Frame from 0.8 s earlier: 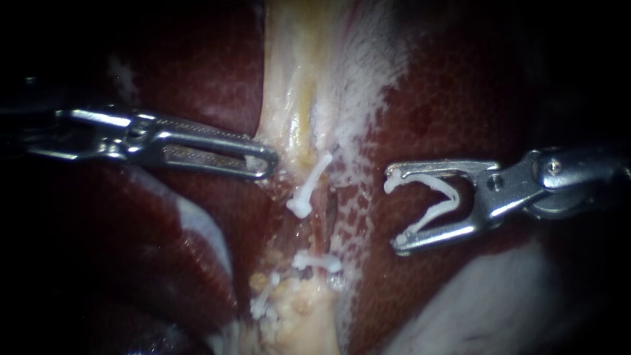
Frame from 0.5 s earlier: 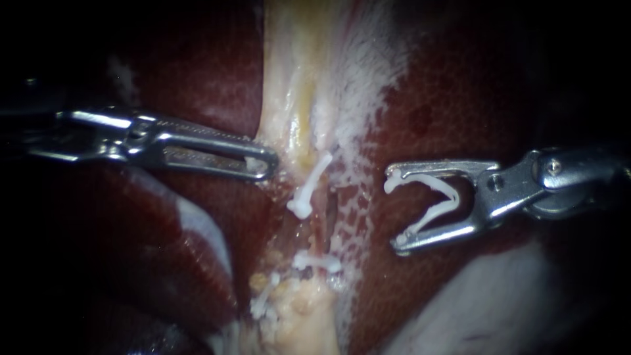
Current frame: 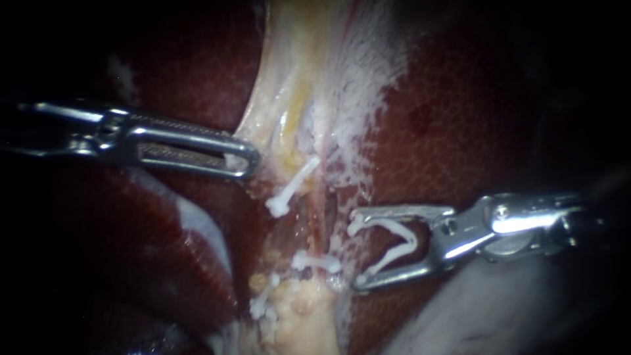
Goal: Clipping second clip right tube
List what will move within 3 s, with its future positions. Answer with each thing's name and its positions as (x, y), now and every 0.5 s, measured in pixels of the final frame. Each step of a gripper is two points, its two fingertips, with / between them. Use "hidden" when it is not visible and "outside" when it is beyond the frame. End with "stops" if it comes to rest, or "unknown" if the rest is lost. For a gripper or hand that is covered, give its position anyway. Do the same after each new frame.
white surgical clip: (385, 244) (352, 250) (320, 266) (311, 272) (315, 273) (319, 269) (323, 260)
pale gallbladder tissue: (288, 106) (275, 108) stops
left gripper: (257, 153)/(252, 171) (229, 148)/(224, 167) (223, 150)/(218, 168) stops
right gripper: (352, 214)/(356, 287) (322, 222)/(322, 289) (296, 235)/(289, 300) (290, 241)/(279, 306) (291, 248)/(281, 303) (291, 253)/(285, 292) (290, 253)/(288, 271)

